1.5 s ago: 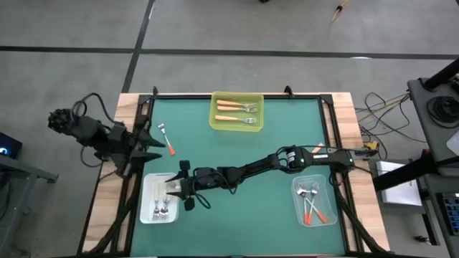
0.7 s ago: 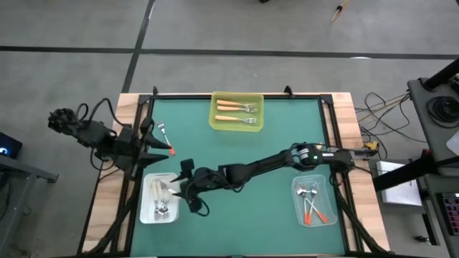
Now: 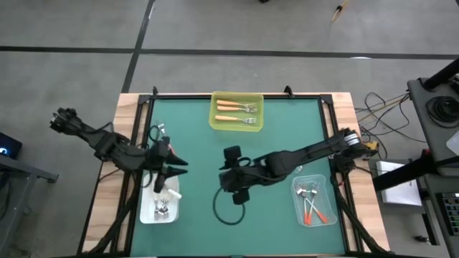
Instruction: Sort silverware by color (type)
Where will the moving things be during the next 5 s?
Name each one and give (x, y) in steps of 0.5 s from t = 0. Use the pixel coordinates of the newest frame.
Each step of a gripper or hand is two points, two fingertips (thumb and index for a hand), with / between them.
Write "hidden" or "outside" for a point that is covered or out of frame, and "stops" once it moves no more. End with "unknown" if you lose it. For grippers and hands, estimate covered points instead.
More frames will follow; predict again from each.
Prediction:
white-handled utensil: (169, 190) hidden hidden hidden hidden hidden hidden hidden hidden hidden (166, 199)
robot's left gripper: (187, 165)/(187, 170) (188, 190)/(188, 194) (184, 193)/(184, 196) (183, 192)/(183, 196) (178, 199)/(179, 203) (175, 201)/(176, 205) (182, 195)/(182, 199) (176, 203)/(177, 207) (171, 209)/(172, 212) (176, 192)/(177, 196) (179, 156)/(181, 159)
robot's right gripper: (222, 178)/(220, 169) (233, 167)/(233, 162) (246, 152)/(246, 149) (246, 148)/(247, 145) (246, 148)/(247, 145) (246, 148)/(247, 145) (246, 148)/(247, 145) (246, 148)/(247, 145) (246, 148)/(247, 145) (246, 147)/(247, 145) (252, 141)/(252, 139)

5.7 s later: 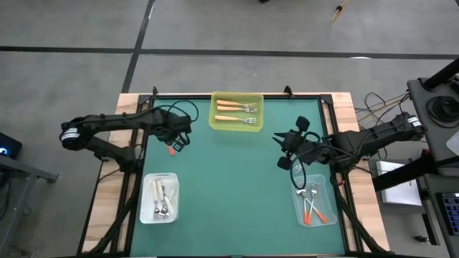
orange-handled fork: (166, 139) (166, 139) (166, 139) (166, 139) (166, 139) (166, 139) (166, 139) (166, 138) (168, 136) (182, 129) (204, 131)
robot's left gripper: (167, 136)/(169, 138) (164, 134)/(167, 136) (165, 136)/(169, 137) (164, 134)/(169, 135) (162, 134)/(167, 135) (161, 135)/(167, 135) (164, 136)/(168, 136) (167, 135)/(168, 135) (169, 131)/(169, 131) (182, 123)/(182, 123) (209, 129)/(209, 129)
robot's right gripper: (273, 137)/(273, 135) (270, 138)/(271, 136) (270, 138)/(271, 136) (270, 139)/(270, 136) (270, 139)/(270, 136) (270, 139)/(270, 136) (270, 139)/(270, 136) (270, 139)/(270, 136) (270, 139)/(270, 136) (266, 136)/(267, 134) (259, 133)/(260, 131)

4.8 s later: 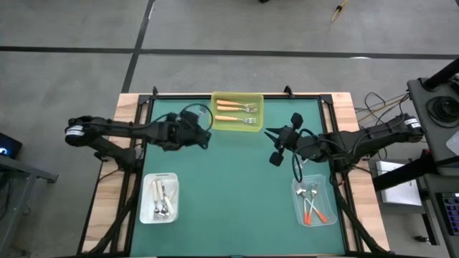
orange-handled fork: (194, 125) (217, 140) (222, 143) (225, 143) (226, 143) (226, 143) (233, 148) (244, 163) (240, 178) (240, 178) (250, 198)
robot's left gripper: (196, 121)/(196, 121) (219, 138)/(219, 138) (224, 142)/(224, 142) (227, 140)/(227, 140) (228, 140)/(228, 140) (228, 140)/(228, 141) (223, 139)/(227, 145) (227, 172)/(226, 179) (232, 175)/(230, 181) (242, 174)/(241, 185) (244, 177)/(244, 178)
robot's right gripper: (265, 132)/(266, 130) (254, 137)/(256, 135) (241, 137)/(247, 133) (231, 134)/(237, 130) (225, 128)/(231, 126) (229, 128)/(229, 128) (234, 130)/(234, 130) (237, 153)/(237, 153) (234, 167)/(234, 167) stops

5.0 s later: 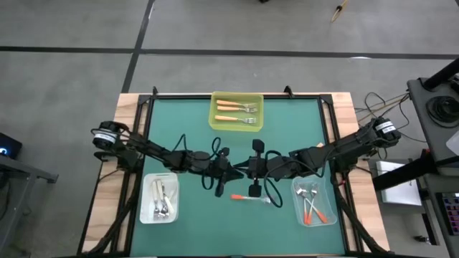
orange-handled fork: (250, 198) (253, 193) (253, 193) hidden (260, 193) (259, 191) (252, 186) stops
robot's left gripper: (244, 177)/(244, 178) (237, 177)/(237, 177) (227, 169)/(227, 169) (219, 163)/(219, 163) (208, 148)/(208, 148) (198, 137)/(198, 137) (197, 134)/(197, 134) (194, 128)/(194, 128) (183, 124)/(183, 124) stops
robot's right gripper: (233, 167)/(233, 167) (241, 171)/(241, 171) (246, 188)/(246, 188) (249, 196)/(249, 196) (237, 197)/(237, 197) (238, 199)/(238, 199) (251, 210)/(251, 210) (253, 198)/(253, 198) (249, 187)/(249, 187) (253, 186)/(253, 186) (253, 182)/(253, 182)

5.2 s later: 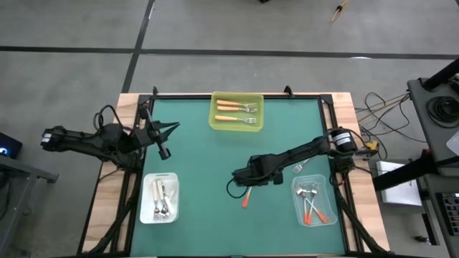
orange-handled fork: (252, 186) (252, 186) (252, 186) (252, 186) (252, 186) (253, 186) (258, 183) (264, 180) (279, 188) (296, 198) (311, 205)
robot's right gripper: (256, 181)/(256, 181) (252, 181)/(257, 181) (249, 179)/(254, 179) (250, 179)/(254, 179) (251, 179)/(253, 179) (251, 178)/(251, 178) (249, 172)/(249, 172) (259, 170)/(259, 170) (274, 173)/(274, 173) (293, 185)/(293, 185) (309, 195)/(309, 195)

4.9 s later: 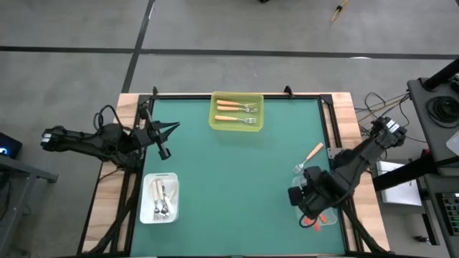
orange-handled fork: (311, 206) (312, 204) (313, 203) (314, 201) stops
human hand: outside outside outside outside outside outside outside outside (66, 140)/(75, 144) (118, 39)/(125, 46) outside

